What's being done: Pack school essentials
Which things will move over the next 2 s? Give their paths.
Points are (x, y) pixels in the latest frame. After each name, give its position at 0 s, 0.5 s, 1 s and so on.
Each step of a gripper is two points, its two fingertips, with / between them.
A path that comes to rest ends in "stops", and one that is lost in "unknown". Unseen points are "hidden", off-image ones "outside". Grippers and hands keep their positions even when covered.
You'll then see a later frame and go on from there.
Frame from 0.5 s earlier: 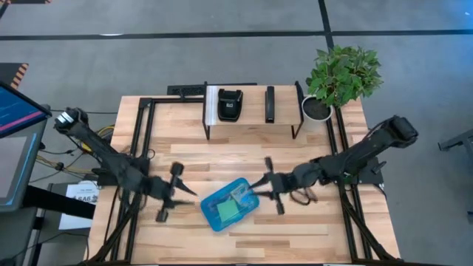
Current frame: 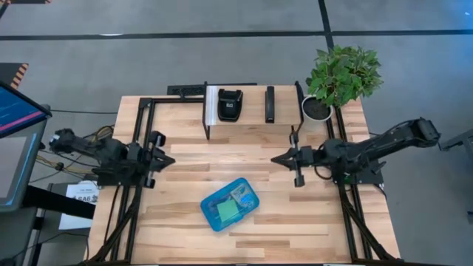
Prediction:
robot's right gripper: (270, 160)/(270, 159) (286, 145)/(286, 144) (292, 143)/(292, 143) stops

